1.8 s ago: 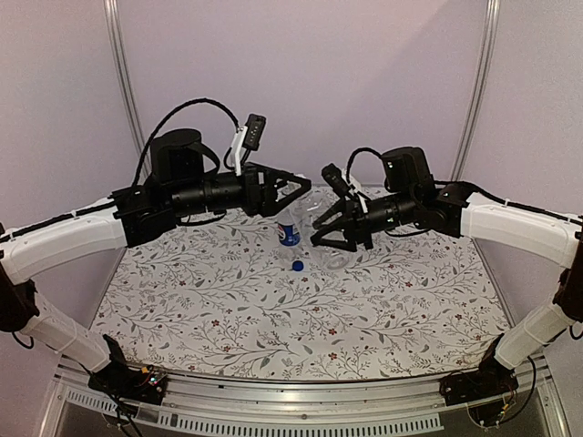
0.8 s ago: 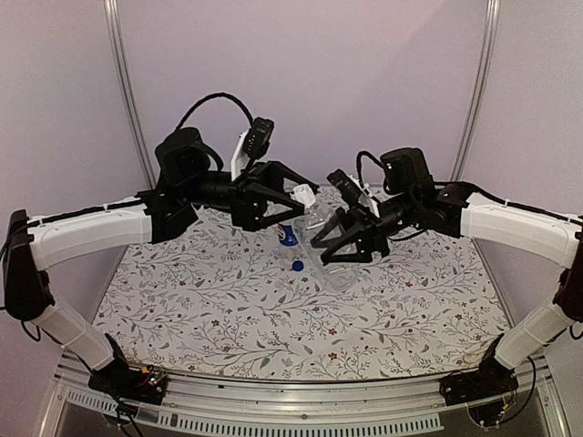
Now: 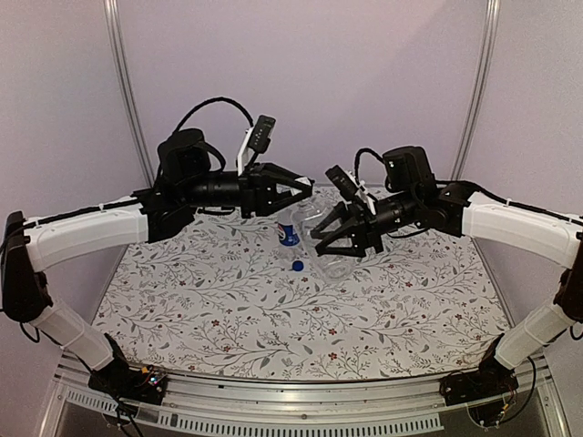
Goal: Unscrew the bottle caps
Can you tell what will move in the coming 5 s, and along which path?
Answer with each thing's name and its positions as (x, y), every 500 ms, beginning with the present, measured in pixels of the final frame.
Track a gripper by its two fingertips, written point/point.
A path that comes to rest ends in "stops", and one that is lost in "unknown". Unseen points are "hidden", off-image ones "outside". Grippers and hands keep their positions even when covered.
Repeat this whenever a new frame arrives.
white bottle cap: (303, 186) (302, 188) (302, 191) (301, 193) (304, 194) (304, 195) (304, 195) (304, 195) (289, 175) (258, 186) (249, 217)
robot's left gripper: (311, 184)/(311, 189) (301, 182)/(310, 182) (288, 167)/(308, 170) (289, 166)/(296, 183) (306, 177)/(302, 199) (308, 183)/(304, 199) (308, 187)/(305, 196) (307, 186)/(306, 193) (291, 163)/(295, 165) (257, 163)/(264, 164) (239, 238)/(248, 241)
robot's right gripper: (317, 251)/(312, 238) (314, 243)/(315, 230) (315, 247)/(314, 234) (319, 255)/(313, 242) (324, 259)/(315, 246) (324, 259)/(314, 247) (323, 260)/(314, 247) (321, 258)/(314, 245) (317, 253)/(314, 241) (318, 250)/(316, 238) (323, 240)/(322, 226)

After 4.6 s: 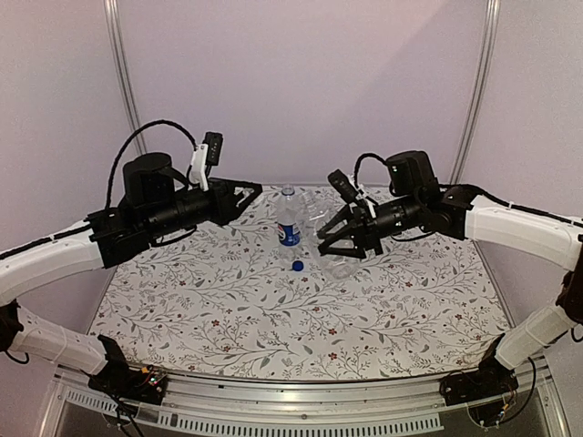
clear unlabeled plastic bottle: (327, 236) (328, 234) (329, 233) (330, 231) (330, 234) (329, 238) (318, 246) (311, 251) (311, 252) (310, 252) (304, 246)
white bottle cap: (250, 193) (249, 226) (248, 259) (248, 292) (253, 294) (272, 296) (278, 297) stops
robot's left gripper: (252, 186)/(259, 187) (241, 247)/(250, 249) (242, 270)/(251, 272) (245, 273)/(254, 276) (239, 267)/(260, 273) (239, 226)/(262, 234) (263, 190)/(272, 201) (286, 207)/(293, 216) (296, 214)/(298, 219) (297, 216)/(299, 220) (289, 209)/(291, 212)
robot's right gripper: (320, 249)/(319, 236) (323, 239)/(322, 225) (323, 244)/(323, 230) (324, 244)/(323, 231) (324, 248)/(323, 234) (323, 250)/(323, 236) (310, 267)/(308, 253) (305, 267)/(303, 253) (305, 269)/(302, 254) (304, 269)/(302, 253) (303, 270)/(305, 244)

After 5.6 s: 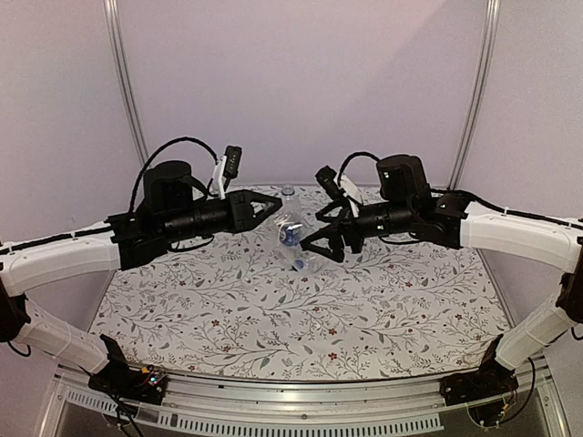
clear unlabeled plastic bottle: (291, 236) (287, 229) (287, 229) (258, 224) (229, 224) (235, 232) (238, 238) stops
robot's left gripper: (275, 204)/(281, 204) (268, 200)/(275, 198) (268, 201)/(274, 198) (235, 194)/(243, 193) (215, 194)/(224, 194) (226, 202)/(235, 202) (232, 209)/(241, 209) (231, 209)/(246, 211) (222, 199)/(250, 201) (196, 170)/(228, 169) (158, 161)/(190, 161)
robot's right gripper: (301, 245)/(316, 219) (286, 254)/(307, 225) (287, 250)/(304, 227) (290, 258)/(313, 227) (306, 256)/(331, 228) (317, 254)/(343, 227) (318, 255)/(344, 229) (318, 257)/(344, 231) (319, 257)/(345, 232) (356, 221)/(388, 212) (400, 178)/(435, 175)

